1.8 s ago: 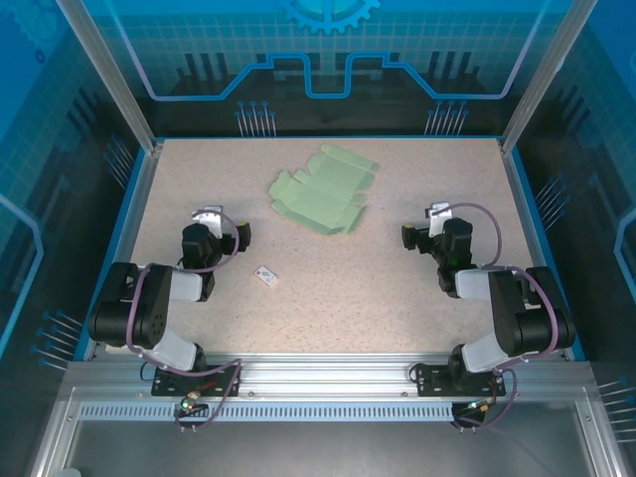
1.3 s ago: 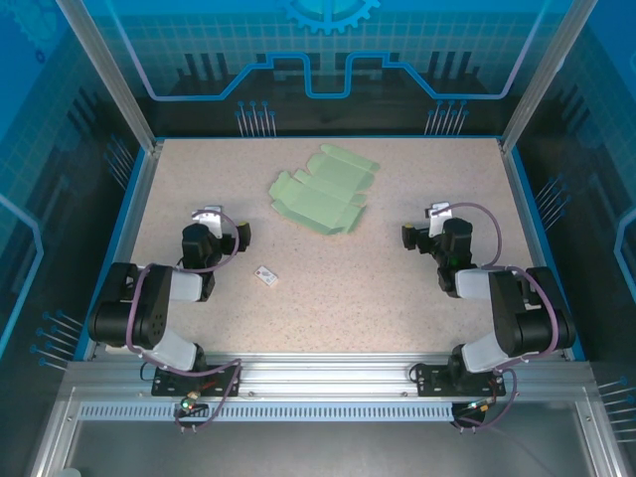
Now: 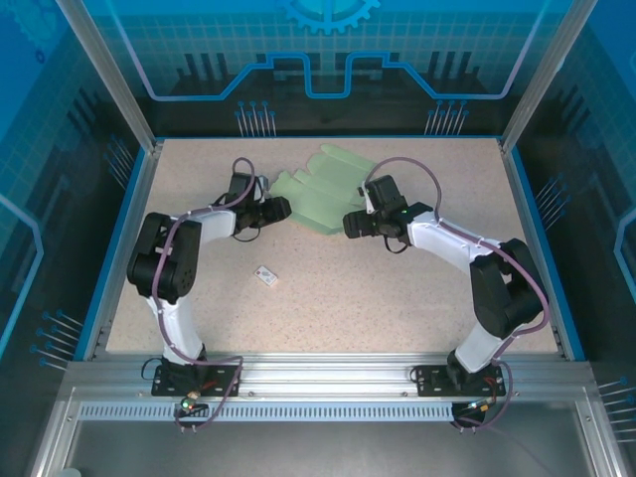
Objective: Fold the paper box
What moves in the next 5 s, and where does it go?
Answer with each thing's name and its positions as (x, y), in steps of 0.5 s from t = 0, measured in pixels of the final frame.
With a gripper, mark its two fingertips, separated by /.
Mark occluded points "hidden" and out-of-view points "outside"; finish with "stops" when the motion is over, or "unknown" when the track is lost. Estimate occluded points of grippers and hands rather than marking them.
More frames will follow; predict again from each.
green paper box blank: (325, 190) (327, 188) (324, 177) (321, 175) (340, 201) (340, 204) (342, 204) (349, 189) (343, 182) (336, 174) (332, 184)
robot's left gripper: (273, 216)/(287, 210) (283, 209)/(287, 207) (286, 194)/(286, 194) (287, 155)/(287, 155) (301, 179)/(301, 179) (307, 187)/(307, 187) (300, 171)/(311, 189) (255, 170)/(280, 186) (266, 160)/(285, 174) (284, 155)/(288, 159) (287, 168)/(287, 168)
robot's right gripper: (351, 225)/(378, 219) (351, 226)/(379, 220) (359, 217)/(386, 207) (346, 170)/(368, 140) (340, 185)/(350, 148) (339, 189)/(343, 167) (347, 187)/(348, 186) (384, 166)/(384, 166) (381, 163)/(382, 162) (380, 160)/(381, 159) (381, 176)/(394, 160)

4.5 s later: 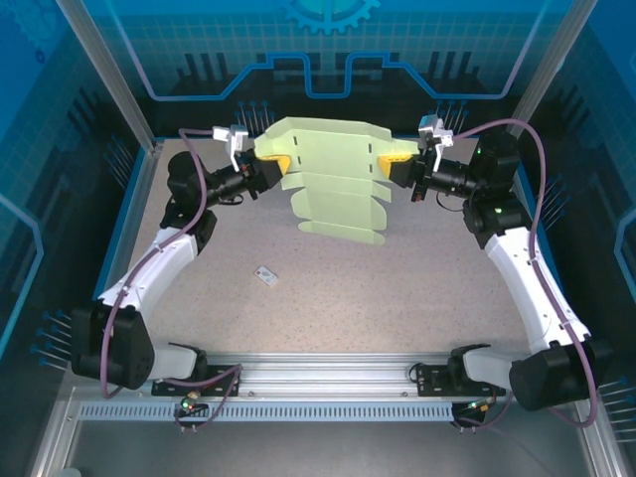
green paper box blank: (336, 174) (332, 184) (331, 197) (334, 209) (336, 210) (335, 215) (335, 223) (335, 229) (334, 225) (331, 234) (325, 232)
robot's left gripper: (284, 155)/(288, 159) (287, 168)/(287, 169) (298, 186)/(298, 187) (303, 196)/(303, 197) (304, 197)/(304, 197) (303, 195)/(304, 197) (298, 192)/(307, 210) (299, 185)/(308, 204) (306, 198)/(308, 203) stops
robot's right gripper: (380, 160)/(381, 159) (381, 176)/(394, 160) (365, 187)/(378, 156) (361, 183)/(366, 156) (360, 178)/(362, 165) (360, 176)/(360, 176) (366, 196)/(366, 195) (364, 207)/(365, 206) (366, 205)/(366, 204) (363, 200)/(364, 199) (359, 194)/(359, 193)

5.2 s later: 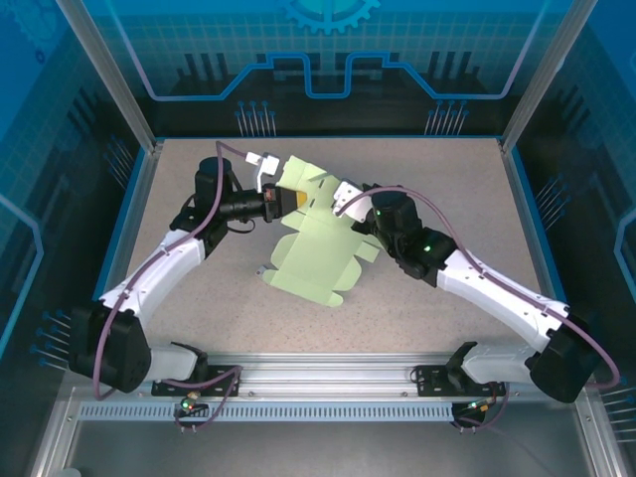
green paper box blank: (325, 231) (327, 233) (330, 244) (341, 258) (353, 250) (353, 250) (353, 250) (351, 252) (346, 256) (348, 254) (360, 247)
robot's left gripper: (306, 197)/(306, 197) (307, 199)/(308, 199) (308, 203)/(310, 205) (290, 206)/(303, 208) (326, 248)/(338, 253) (343, 258)/(351, 261) (350, 258)/(356, 260) (353, 259)/(356, 260) (354, 258)/(357, 259) (353, 257)/(357, 259) (344, 245)/(352, 247)
robot's right gripper: (359, 191)/(359, 190) (361, 194)/(362, 193) (362, 214)/(362, 214) (371, 231)/(372, 231) (385, 224)/(386, 224) (385, 225)/(386, 224) (385, 225)/(386, 224) (378, 226)/(379, 225) (360, 236)/(361, 235) (365, 230)/(366, 229) (378, 218)/(379, 217)

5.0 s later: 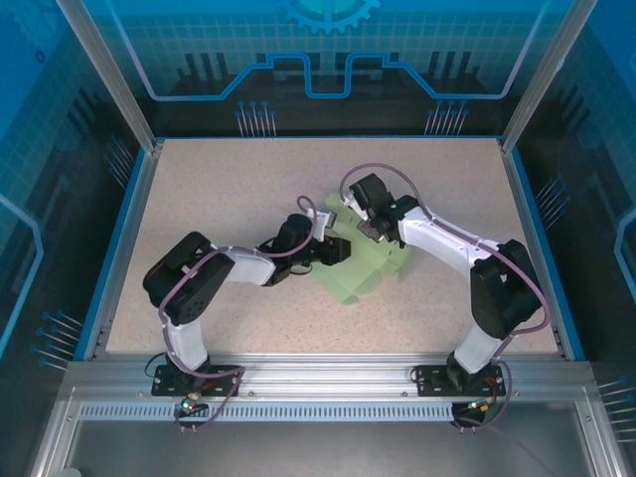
green paper box blank: (360, 247) (360, 241) (355, 246) (351, 251) (350, 256) (349, 252) (349, 249) (353, 247) (350, 245) stops
robot's left gripper: (343, 244)/(352, 246) (309, 229)/(319, 230) (306, 232)/(318, 232) (321, 210)/(333, 212) (329, 203)/(341, 205) (338, 208)/(348, 210) (339, 212)/(349, 213) (323, 228)/(335, 231) (321, 222)/(335, 229) (324, 210)/(339, 218) (323, 212)/(338, 220)

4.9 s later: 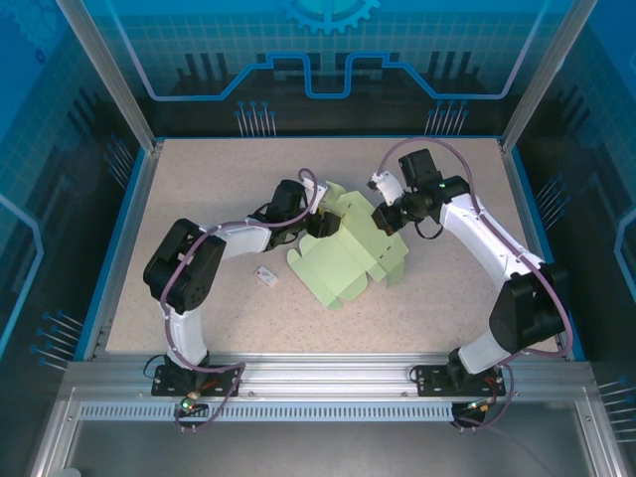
robot's left gripper: (322, 212)/(338, 220) (329, 222)/(338, 228) (333, 227)/(341, 233) (341, 233)/(349, 239) (326, 228)/(336, 234) (294, 214)/(308, 216) (277, 214)/(292, 212) (281, 202)/(297, 199) (285, 211)/(300, 208) (305, 227)/(319, 227) (310, 229)/(322, 231)
robot's right gripper: (375, 220)/(376, 220) (376, 221)/(377, 220) (376, 220)/(377, 220) (373, 222)/(373, 222) (379, 220)/(380, 219) (370, 217)/(371, 217) (360, 218)/(360, 217) stops

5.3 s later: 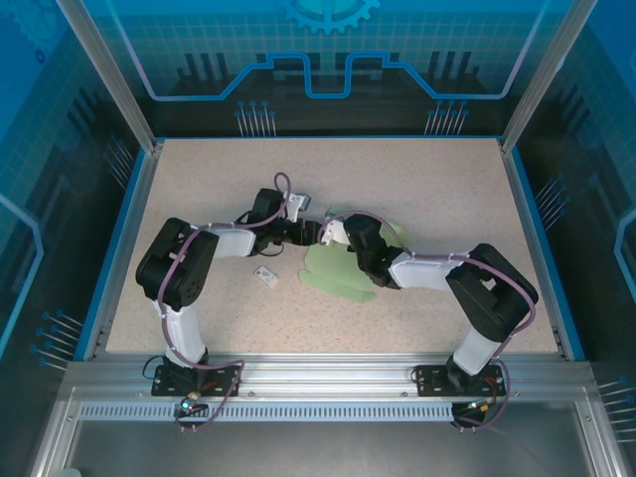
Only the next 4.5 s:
green paper box blank: (353, 250) (354, 251) (355, 252) (356, 252) (356, 253) (356, 254) (354, 258) (351, 262) (346, 264) (345, 269)
robot's left gripper: (313, 231)/(325, 233) (318, 227)/(330, 230) (322, 225)/(334, 230) (323, 223)/(336, 230) (325, 224)/(338, 230) (324, 227)/(337, 234) (323, 229)/(336, 238) (325, 230)/(338, 240) (328, 229)/(340, 238) (322, 227)/(339, 240)

